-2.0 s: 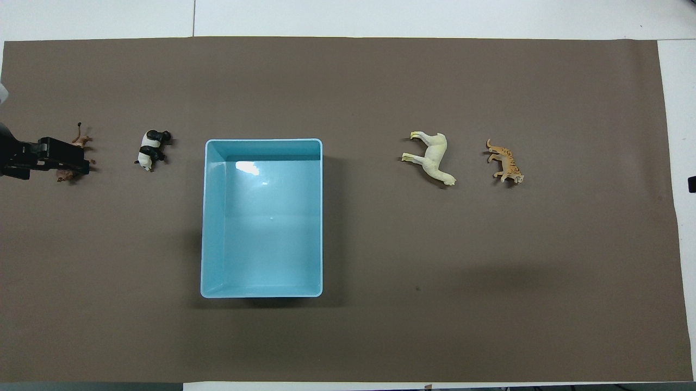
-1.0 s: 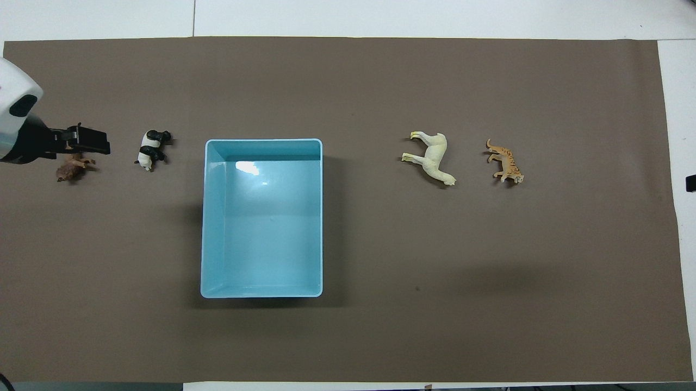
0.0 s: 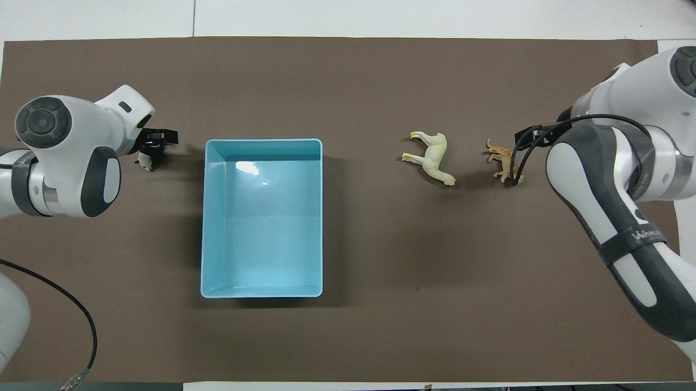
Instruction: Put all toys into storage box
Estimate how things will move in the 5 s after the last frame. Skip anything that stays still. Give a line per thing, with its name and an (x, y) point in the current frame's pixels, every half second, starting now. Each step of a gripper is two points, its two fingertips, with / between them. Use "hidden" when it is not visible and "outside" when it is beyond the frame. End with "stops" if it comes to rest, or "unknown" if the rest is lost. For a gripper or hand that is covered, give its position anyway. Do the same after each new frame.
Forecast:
black and white toy panda: (152, 149) (152, 149) (152, 149) (151, 148) (145, 144) (204, 162) (261, 190) (289, 215) (289, 215) (289, 215) hidden
orange toy tiger: (505, 163) (505, 163) (505, 163) (505, 162) (505, 160) (525, 128) (533, 115) (524, 117) (366, 154) hidden hidden
robot's left gripper: (167, 137)/(127, 138) (170, 140)/(131, 141) (172, 145)/(134, 145) (163, 144)/(144, 146) (144, 133)/(124, 136) (194, 141)/(171, 149) (272, 180)/(240, 191) (222, 165)/(174, 176) (68, 154)/(17, 151) (79, 157)/(36, 153) (87, 159)/(46, 155)
robot's right gripper: (560, 143)/(518, 145) (533, 144)/(495, 152) (527, 154)/(493, 167) (517, 161)/(494, 171) (515, 157)/(493, 163) (537, 126)/(511, 130) (542, 124)/(516, 128) (518, 122)/(491, 123) (366, 153)/(335, 150) (288, 194)/(261, 192) (296, 206)/(252, 199)

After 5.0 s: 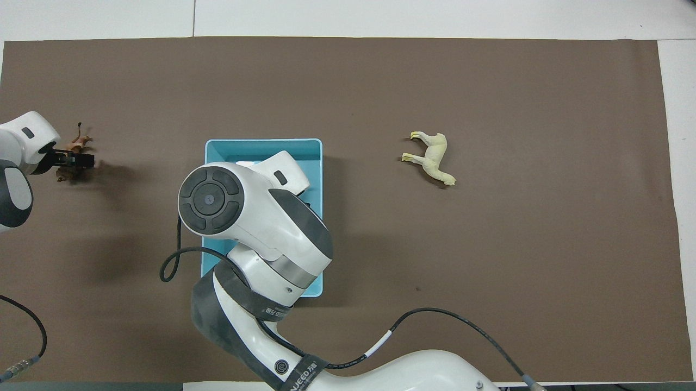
brown toy lion: (75, 159) (73, 159) (68, 156) (72, 140) (147, 152) (226, 185) (248, 211) (249, 212) (249, 212) hidden (249, 213)
cream toy horse: (432, 157) (432, 157) hidden (432, 157) (432, 157) (432, 157) (433, 157) (411, 138) hidden hidden hidden
robot's left gripper: (86, 159)/(46, 155) (94, 163)/(62, 161) (84, 162)/(56, 161) (70, 139)/(39, 143) (199, 149)/(167, 161) (255, 178)/(213, 193) (240, 173)/(194, 190) (84, 158)/(30, 171) (34, 174)/outside (37, 174)/outside (46, 173)/outside
robot's right gripper: (295, 206)/(251, 199) (385, 153)/(337, 140) (450, 135)/(409, 122) (457, 153)/(419, 143) (456, 152)/(419, 143) (457, 154)/(421, 144) (443, 153)/(426, 149) (410, 131)/(409, 131) (270, 162)/(269, 162) (275, 179)/(255, 166) (295, 184)/(251, 153)

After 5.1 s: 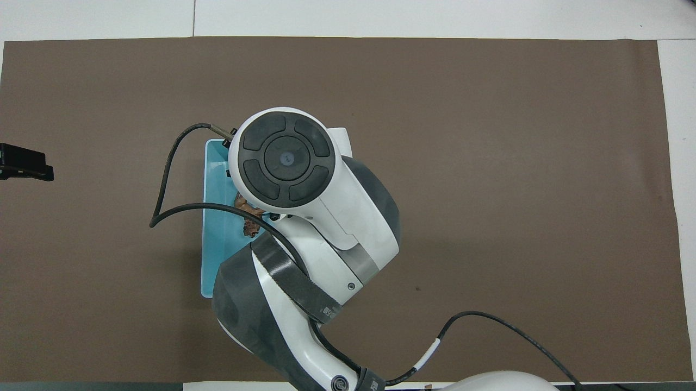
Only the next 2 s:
robot's right gripper: (299, 183)/(255, 152) (477, 109)/(426, 85) (695, 106)/(634, 112) outside/(695, 200) outside/(695, 200)

